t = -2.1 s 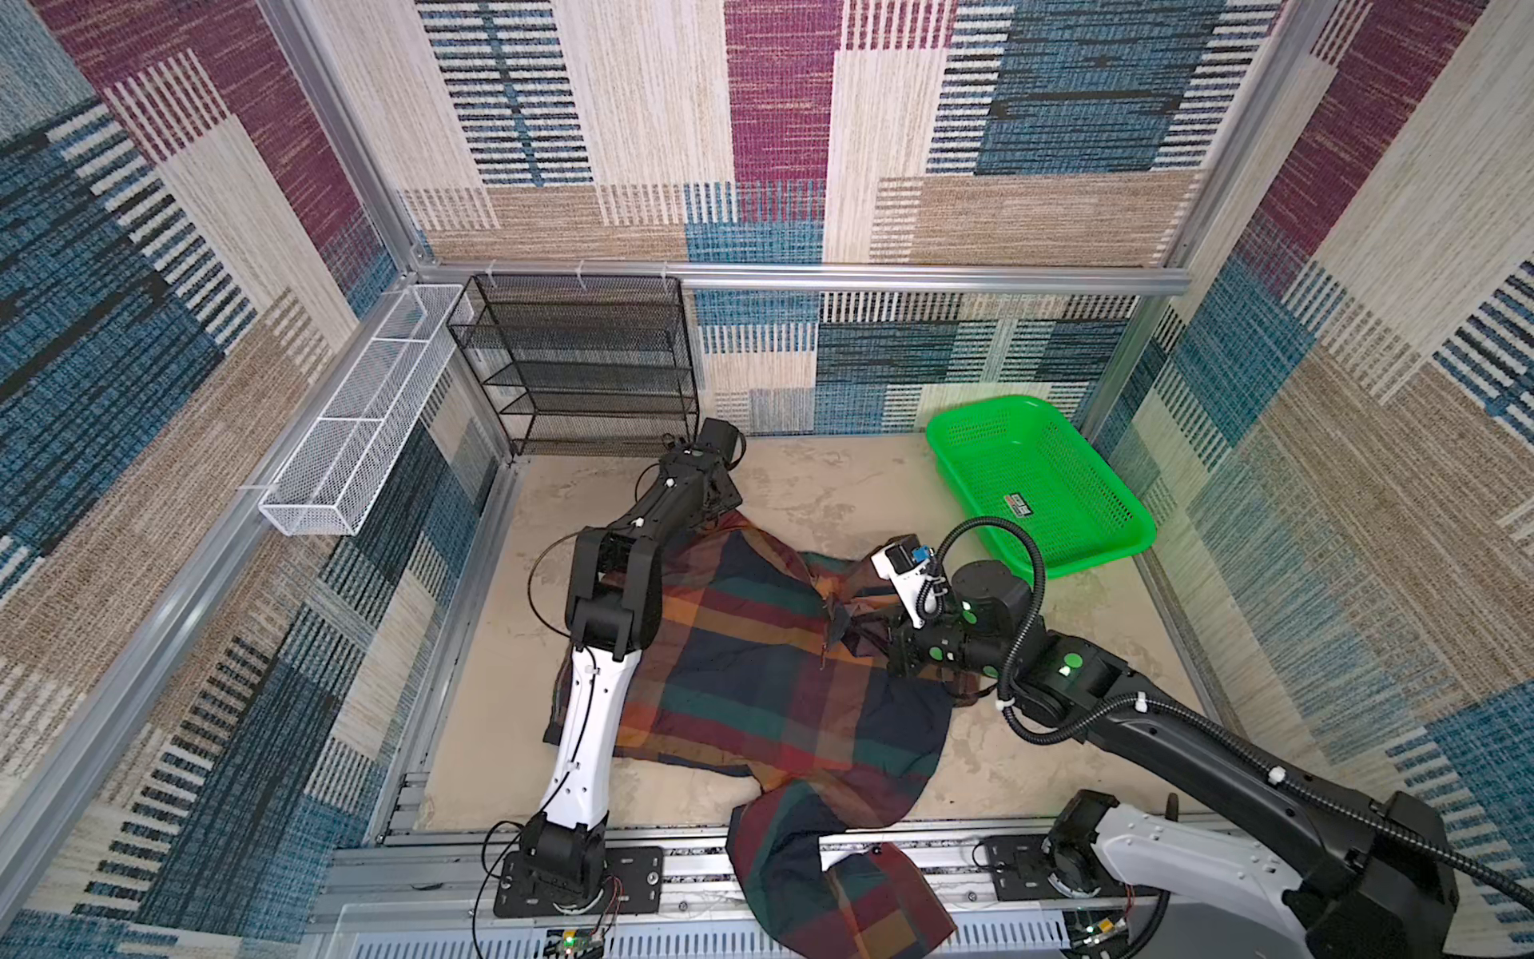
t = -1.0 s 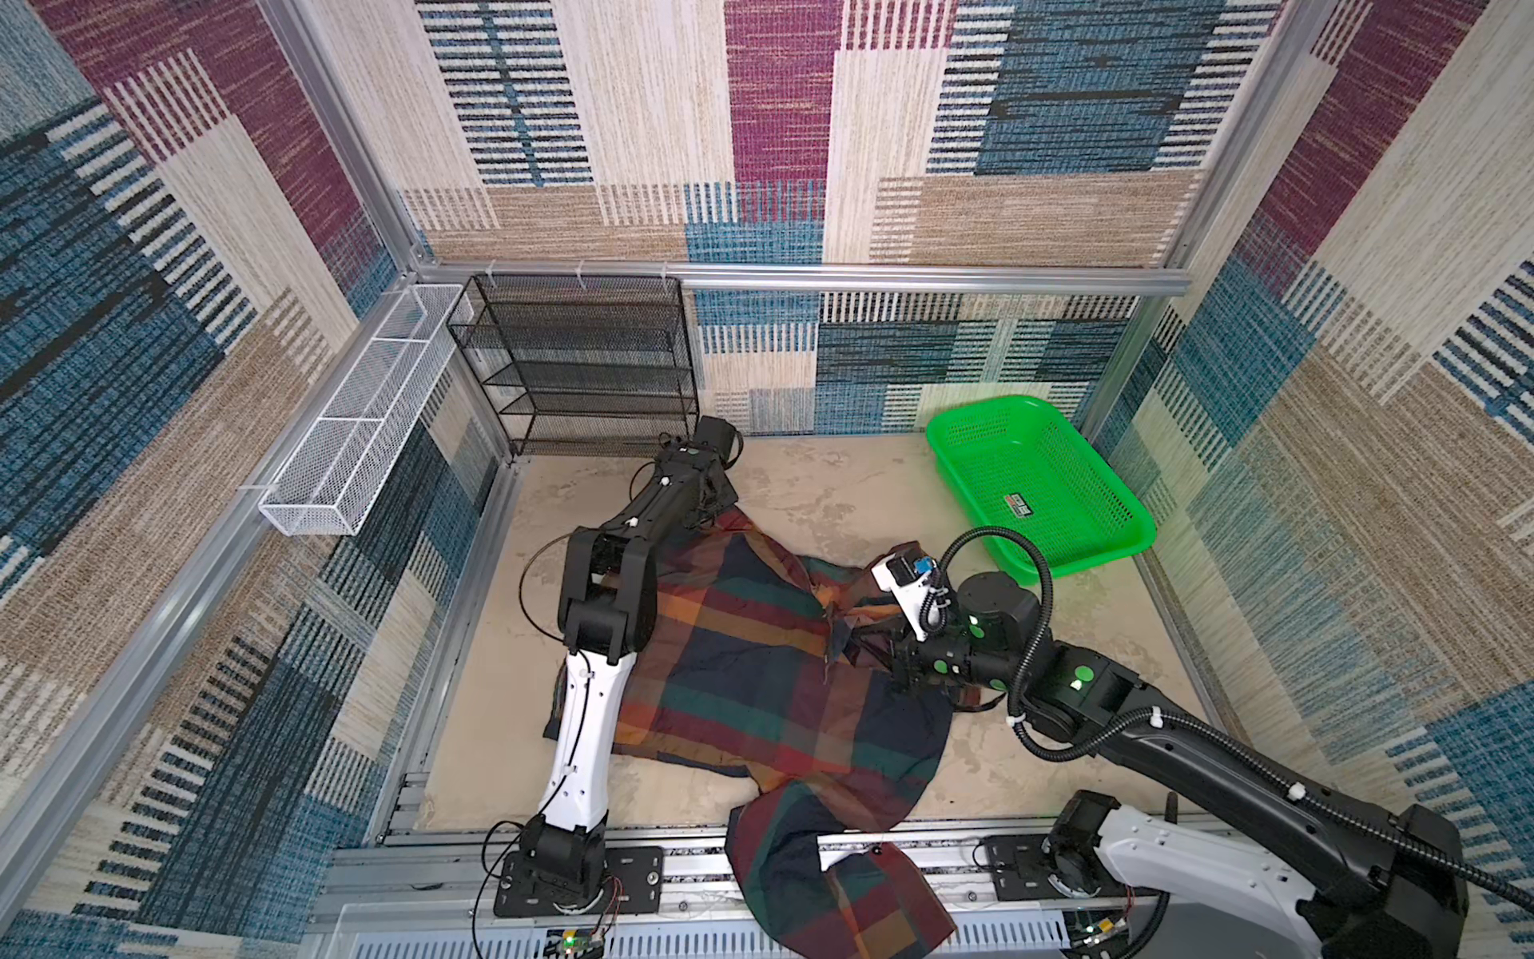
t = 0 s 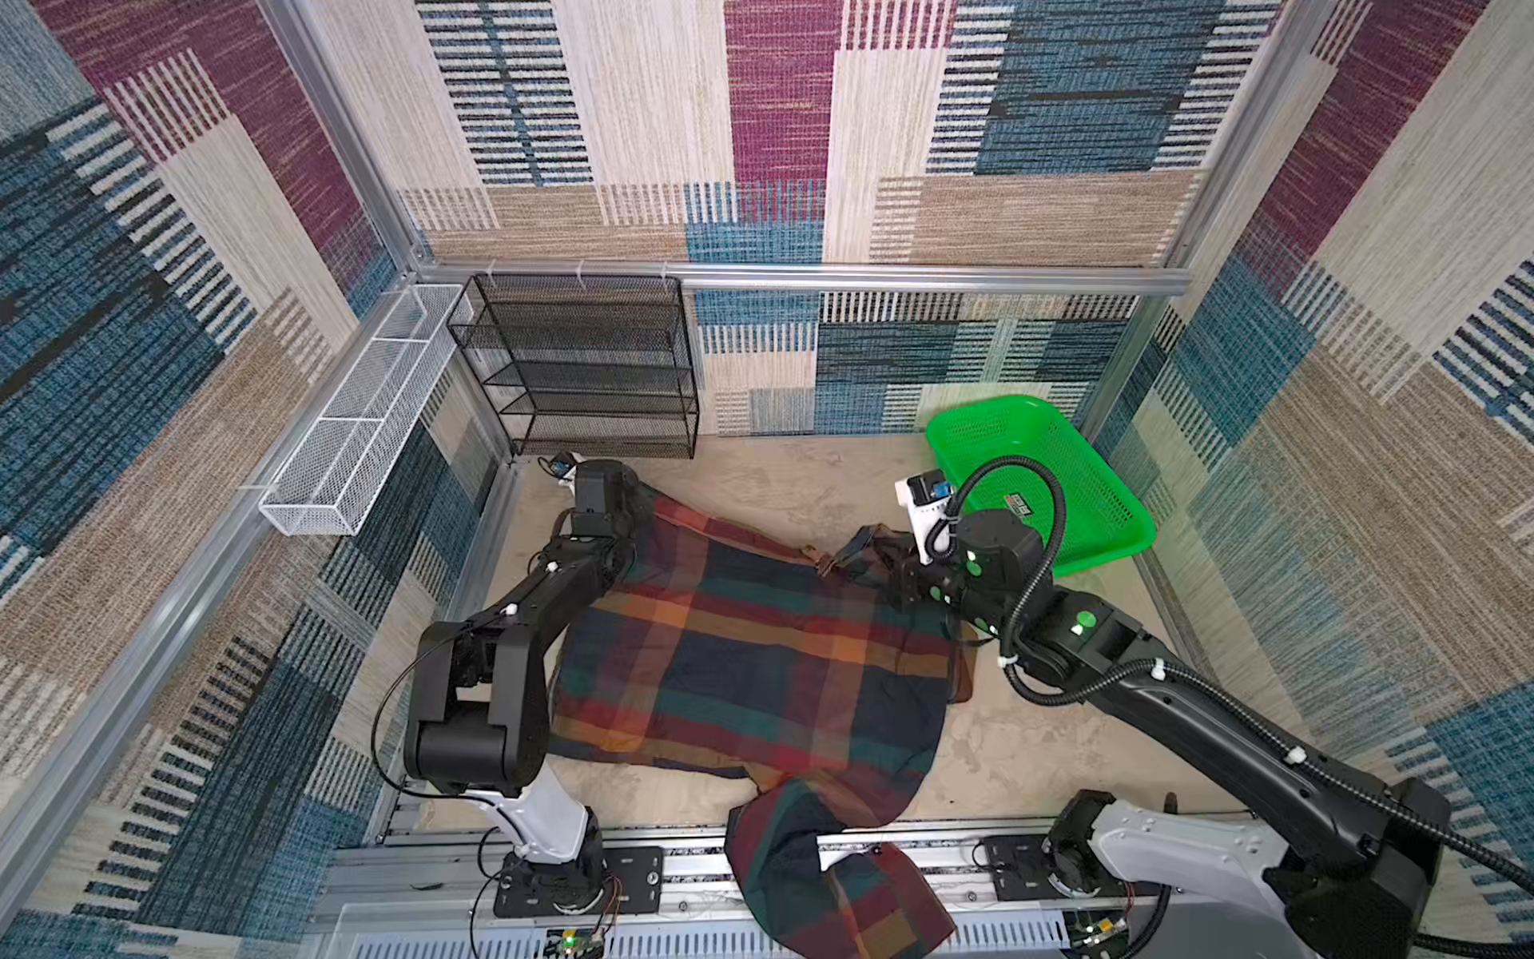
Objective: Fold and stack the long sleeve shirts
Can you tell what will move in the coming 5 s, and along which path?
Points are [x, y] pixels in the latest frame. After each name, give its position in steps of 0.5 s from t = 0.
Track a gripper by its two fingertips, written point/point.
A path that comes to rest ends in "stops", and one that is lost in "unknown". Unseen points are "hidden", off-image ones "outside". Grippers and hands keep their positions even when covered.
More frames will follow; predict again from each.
robot's left gripper: [625, 495]/[626, 494] [585, 519]/[586, 518] [578, 580]/[579, 579] [543, 591]/[559, 558] [564, 556]/[583, 525] [580, 548]/[603, 521] [593, 557]/[610, 539] [589, 519]/[590, 518] [569, 539]/[579, 532] [526, 554]/[550, 516] [603, 528]/[612, 519]
robot's right gripper: [875, 542]/[876, 541] [886, 522]/[887, 522] [893, 592]/[894, 592] [881, 632]/[882, 632] [854, 656]/[856, 655] [846, 658]/[847, 657] [844, 658]/[845, 657] [846, 647]/[847, 646] [848, 639]/[849, 638] [842, 659]/[843, 658] [839, 661]/[841, 660]

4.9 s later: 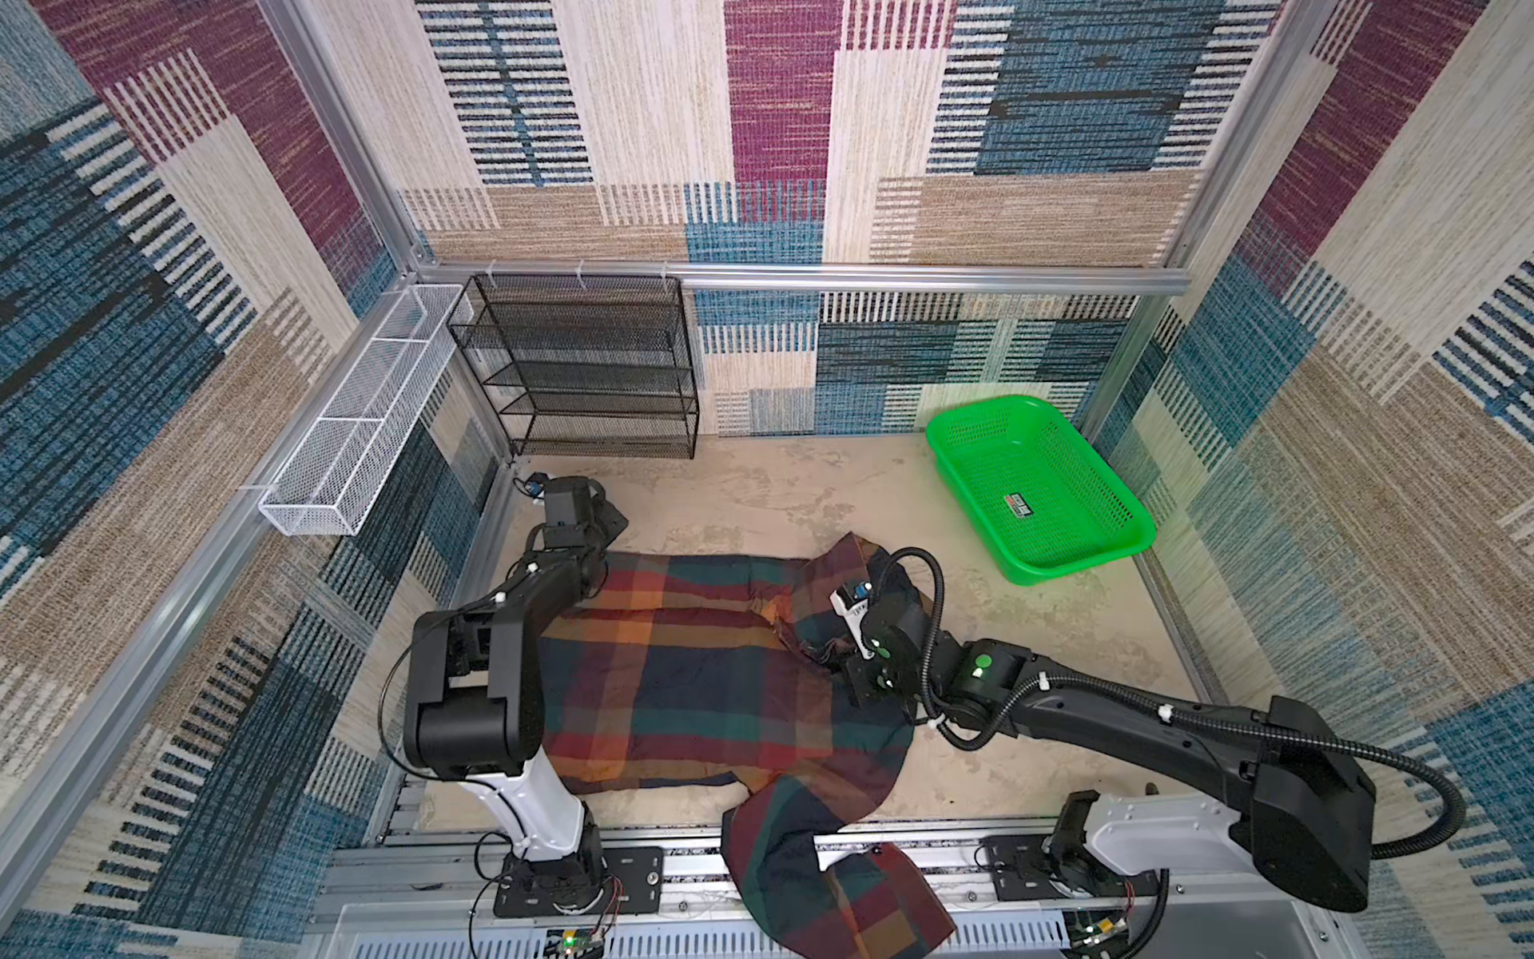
plaid long sleeve shirt: [743, 707] [743, 707] [743, 707] [743, 707] [743, 707] [739, 709] [748, 706] [759, 702] [770, 699] stops
robot's left gripper: [592, 525]/[611, 506] [606, 582]/[607, 581] [580, 602]/[586, 593] [583, 553]/[595, 536] [578, 579]/[604, 555] [583, 585]/[607, 561] [595, 576]/[617, 551] [629, 577]/[648, 554] [634, 592]/[652, 570] [636, 596]/[653, 575] [619, 549]/[642, 521]
robot's right gripper: [839, 660]/[840, 659] [840, 663]/[841, 663] [839, 661]/[841, 660] [802, 649]/[840, 625] [828, 673]/[859, 659] [839, 677]/[841, 676] [843, 663]/[865, 654] [863, 622]/[914, 629] [884, 631]/[920, 646] [934, 606]/[970, 627] [887, 602]/[933, 607]

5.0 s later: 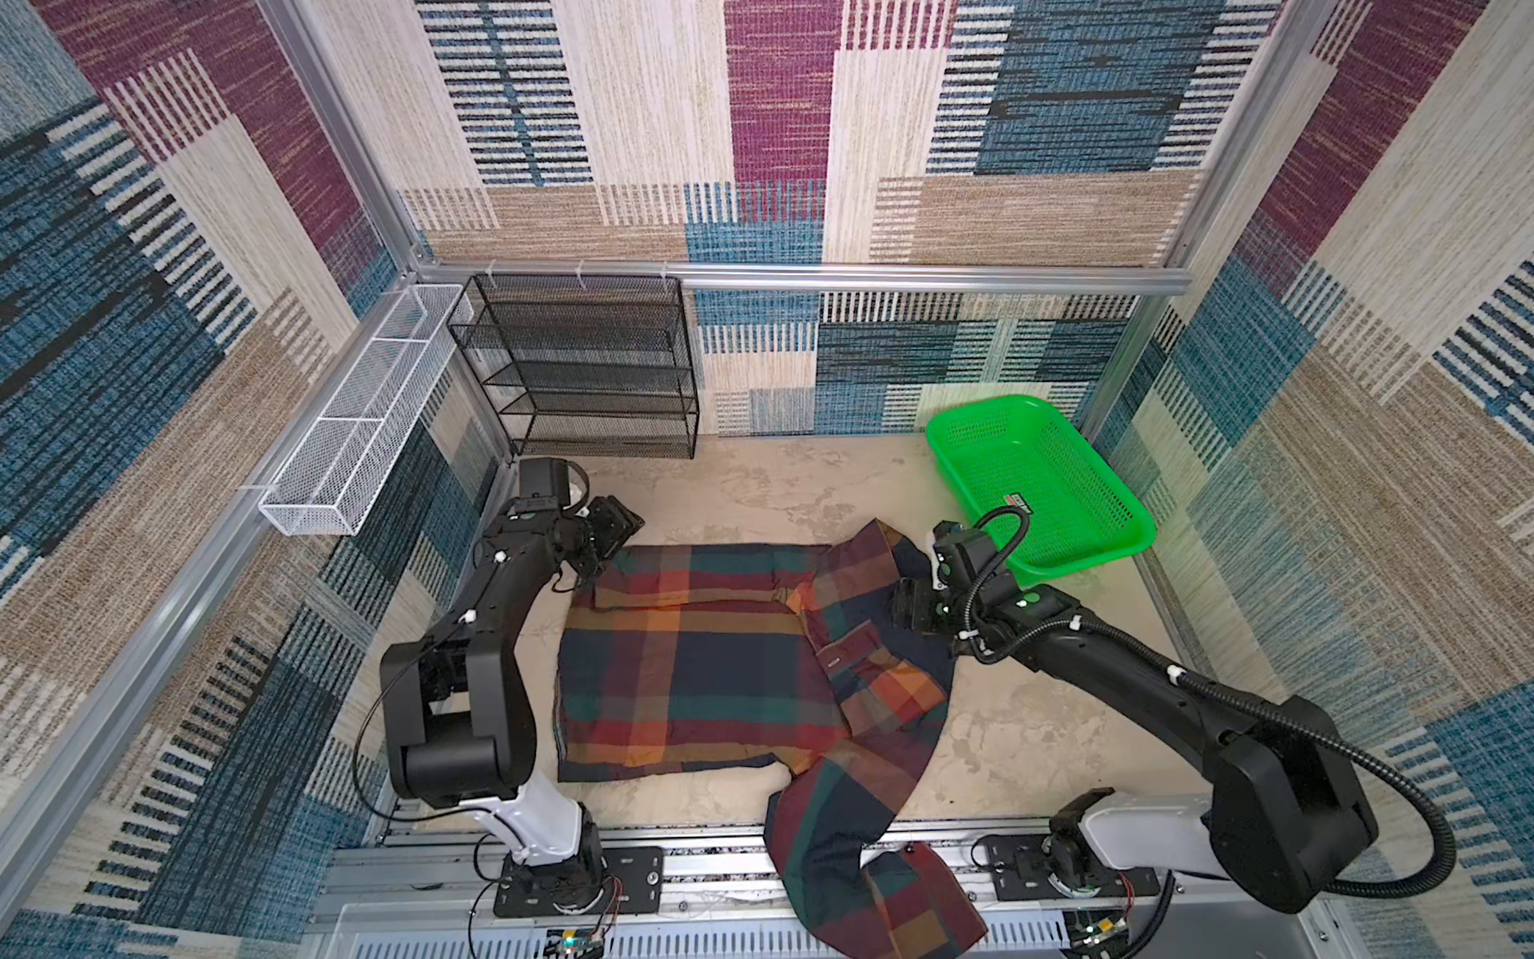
robot's left gripper: [619, 549]/[642, 521] [562, 595]/[614, 557] [525, 641]/[586, 602] [500, 643]/[564, 601] [462, 662]/[530, 612] [444, 676]/[513, 622] [442, 679]/[510, 625] [447, 677]/[516, 624] [507, 647]/[570, 606] [575, 603]/[619, 578] [614, 588]/[650, 575]
robot's right gripper: [887, 602]/[933, 607] [844, 638]/[882, 630] [866, 646]/[870, 645] [833, 578]/[834, 578] [711, 537]/[712, 537] [630, 546]/[630, 545] [623, 587]/[623, 586] [621, 584]/[641, 548] [678, 555]/[712, 523] [754, 573]/[794, 543] [778, 587]/[818, 556]

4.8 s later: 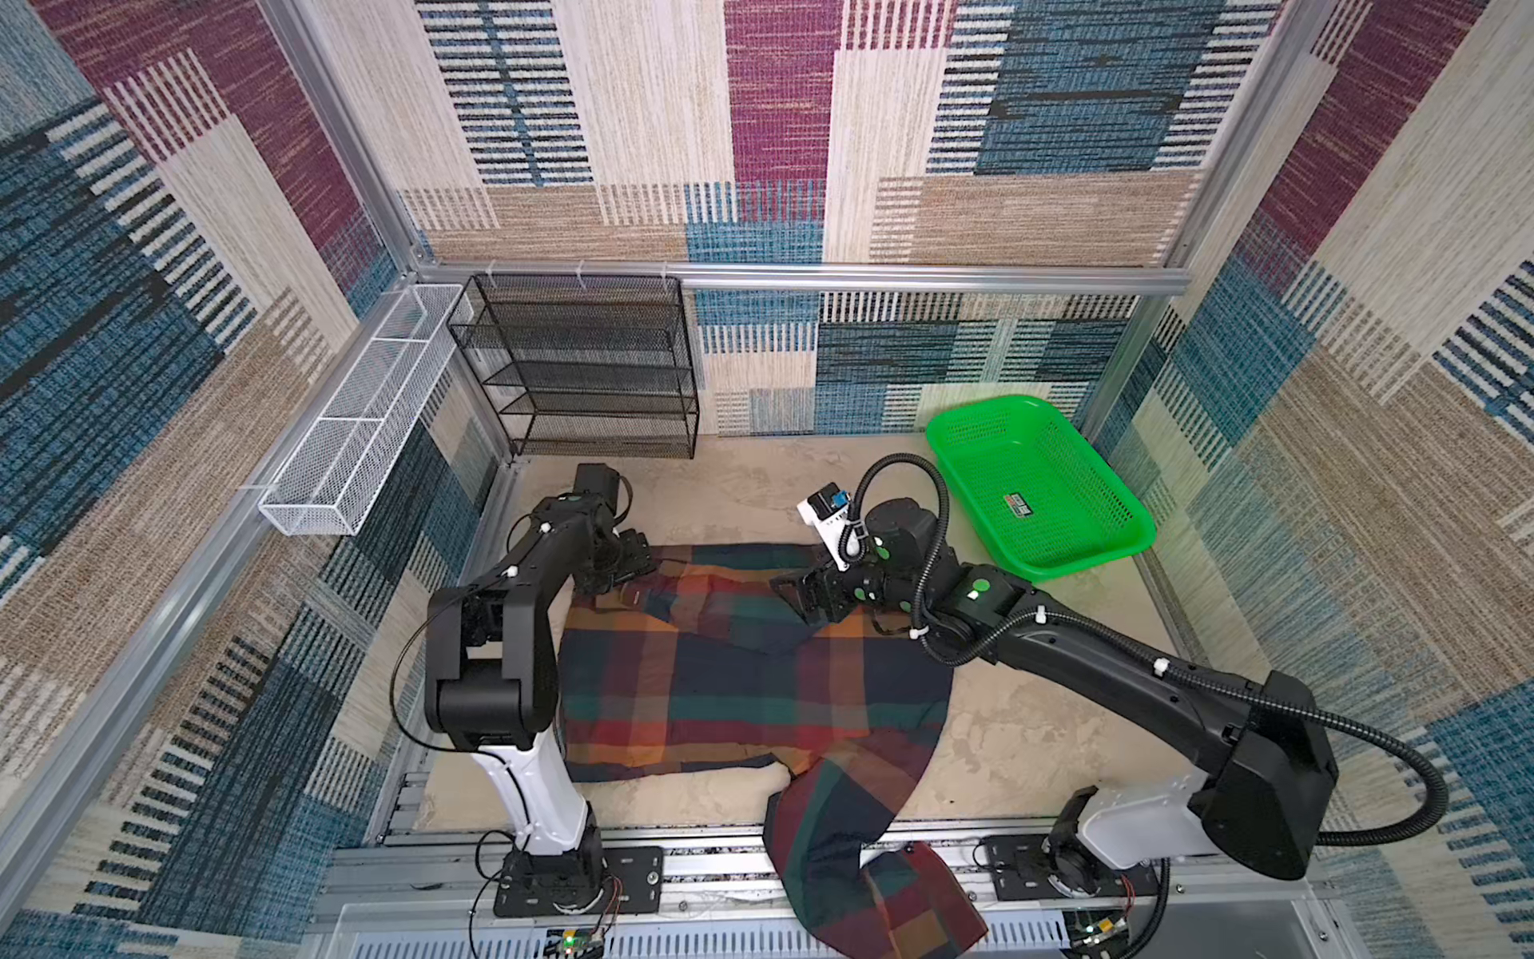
robot's left gripper: [605, 587]/[646, 569] [624, 586]/[646, 579] [636, 585]/[638, 584] [621, 586]/[646, 578] [634, 592]/[641, 590] [630, 587]/[637, 585] [632, 585]/[634, 584] [612, 545]/[614, 545] [606, 574]/[612, 571] [584, 594]/[612, 579] [602, 603]/[624, 591]
robot's right gripper: [772, 583]/[812, 552] [777, 587]/[816, 555] [776, 588]/[815, 556] [774, 592]/[814, 561] [772, 595]/[813, 563] [772, 597]/[813, 564] [770, 599]/[811, 567] [803, 549]/[848, 538] [808, 572]/[850, 569] [807, 588]/[848, 585] [809, 591]/[849, 588]

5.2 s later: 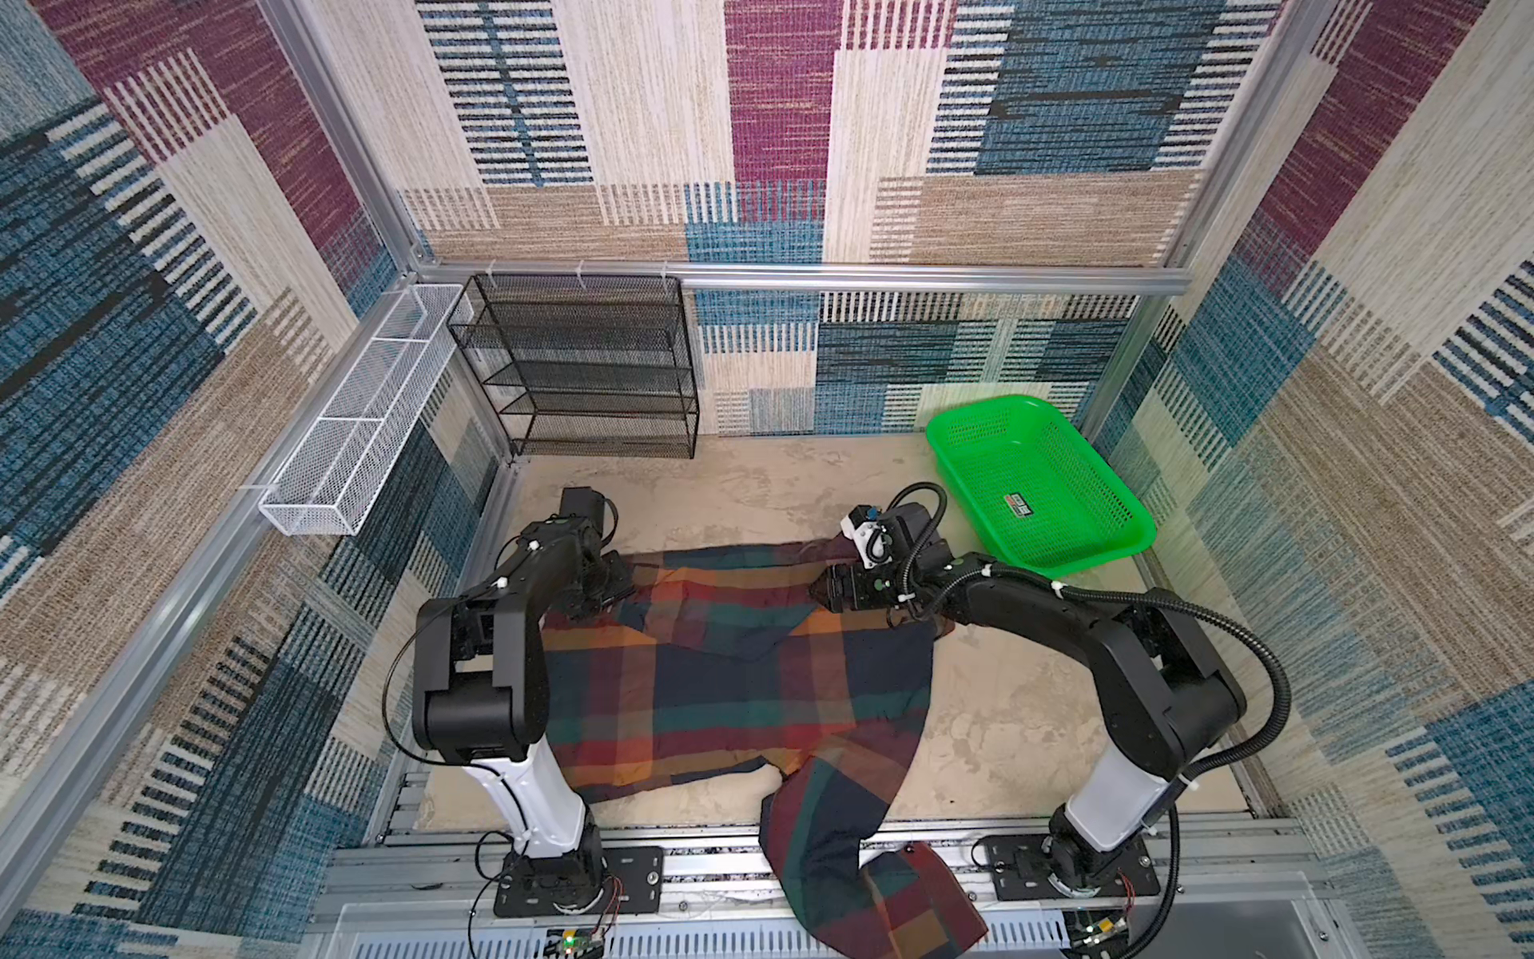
robot's left gripper: [593, 610]/[622, 595] [597, 605]/[612, 598] [602, 592]/[603, 591] [566, 579]/[568, 578] [547, 578]/[549, 577] [550, 598]/[551, 597] [554, 604]/[555, 603] [558, 610]/[560, 609] [541, 614]/[561, 598] [556, 580]/[583, 557] [577, 601]/[603, 580]
robot's right gripper: [809, 592]/[850, 588] [810, 592]/[850, 589] [810, 591]/[850, 588] [807, 561]/[848, 559] [805, 522]/[843, 525] [821, 581]/[848, 586] [830, 548]/[846, 555] [828, 544]/[837, 549] [836, 562]/[849, 569] [777, 543]/[800, 547] [789, 564]/[811, 574]

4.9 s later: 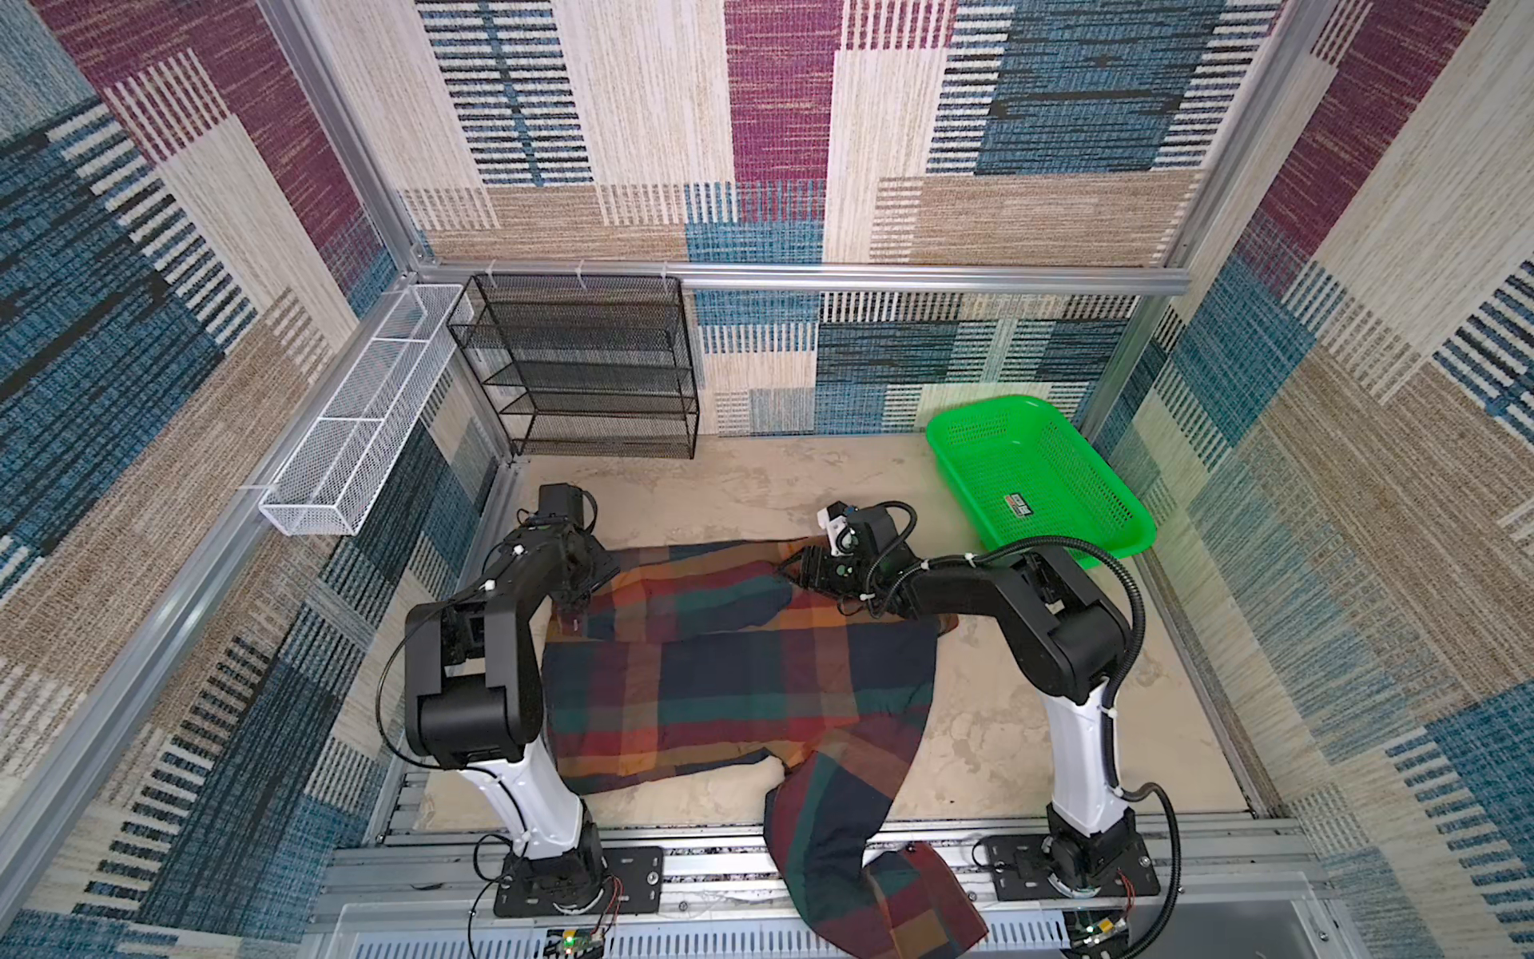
plaid long sleeve shirt: [769, 695] [793, 676] [803, 668] [800, 657] [802, 651] [803, 650] [803, 650] [803, 650] [802, 650] [803, 637] [807, 615]
robot's left gripper: [578, 592]/[604, 572] [575, 567]/[600, 545] [633, 547]/[657, 529] [611, 561]/[637, 542] [589, 572]/[619, 545] [608, 693]/[636, 661] [614, 735]/[638, 707] [627, 729]/[634, 721] [629, 718]/[630, 717] [610, 697]/[611, 696] [599, 684]/[600, 683]
robot's right gripper: [781, 570]/[802, 578] [807, 524]/[835, 533] [874, 544]/[903, 560] [866, 526]/[892, 540] [862, 497]/[901, 509] [861, 707]/[909, 702] [861, 879]/[917, 857] [849, 912]/[893, 894] [851, 903]/[862, 899] [900, 809]/[901, 809] [961, 699]/[963, 699]

